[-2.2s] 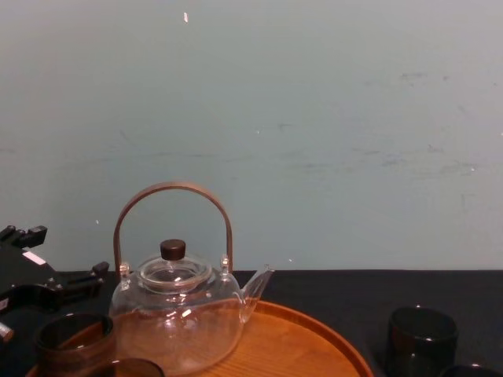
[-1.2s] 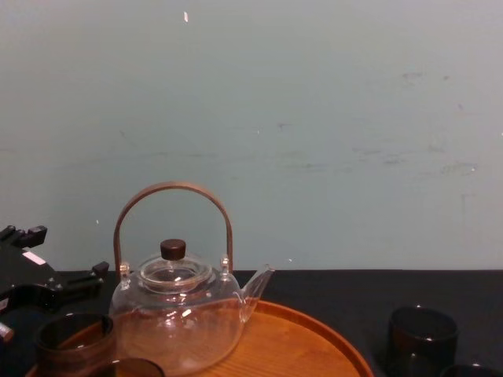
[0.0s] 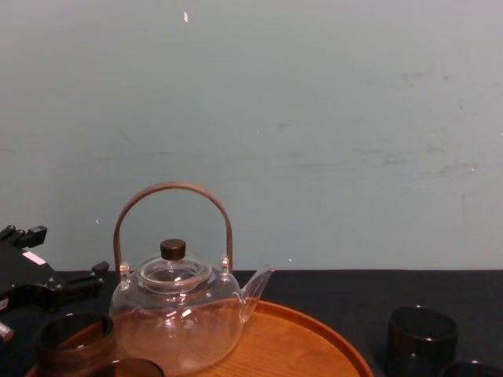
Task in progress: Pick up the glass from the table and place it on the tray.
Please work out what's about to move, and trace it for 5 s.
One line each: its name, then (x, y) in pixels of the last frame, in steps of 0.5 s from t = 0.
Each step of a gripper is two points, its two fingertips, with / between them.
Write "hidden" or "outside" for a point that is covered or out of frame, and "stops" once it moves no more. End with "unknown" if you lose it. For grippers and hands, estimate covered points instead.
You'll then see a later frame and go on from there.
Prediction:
smoky brown glass cup: (472, 370) (434, 367) (396, 364) (358, 361) (303, 357) (263, 362) (259, 369) (259, 373) hidden (256, 375) (257, 375)
right gripper: outside outside outside (332, 375)/(368, 354) (277, 375)/(317, 346) (237, 375)/(280, 358) (233, 375)/(275, 373) (232, 375)/(274, 375) (220, 375)/(276, 375) (247, 368)/(309, 313) (347, 347)/(401, 295)

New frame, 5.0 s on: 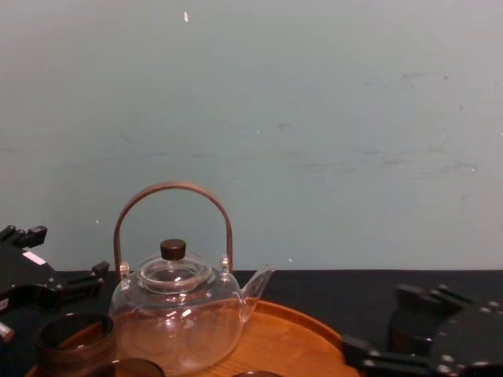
smoky brown glass cup: (422, 343) (422, 343) (422, 343) (422, 343) (420, 342) (417, 342) (417, 342) (417, 342) (416, 341) (408, 339) (378, 332)
right gripper: (347, 347)/(401, 295) (451, 361)/(501, 323) (437, 353)/(492, 321) (424, 347)/(480, 320) (412, 345)/(468, 318) (401, 342)/(457, 316) (388, 342)/(443, 317) (379, 348)/(433, 323) (378, 349)/(431, 324) (374, 346)/(423, 322) (344, 337)/(394, 312)

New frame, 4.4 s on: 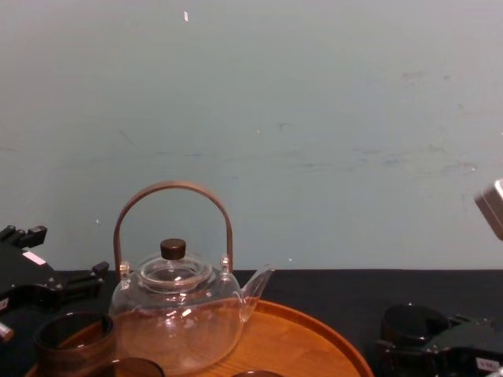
smoky brown glass cup: (414, 341) (384, 333) (354, 326) (327, 321) (314, 331) (301, 340) (296, 344) stops
right gripper: (380, 348)/(429, 324) (350, 339)/(400, 314) (321, 329)/(370, 304) (295, 324)/(344, 297) (283, 333)/(334, 303) (270, 341)/(323, 309) (273, 314)/(327, 281) (335, 281)/(390, 253) (416, 281)/(471, 258) (444, 288)/(500, 266) (442, 286)/(498, 264)

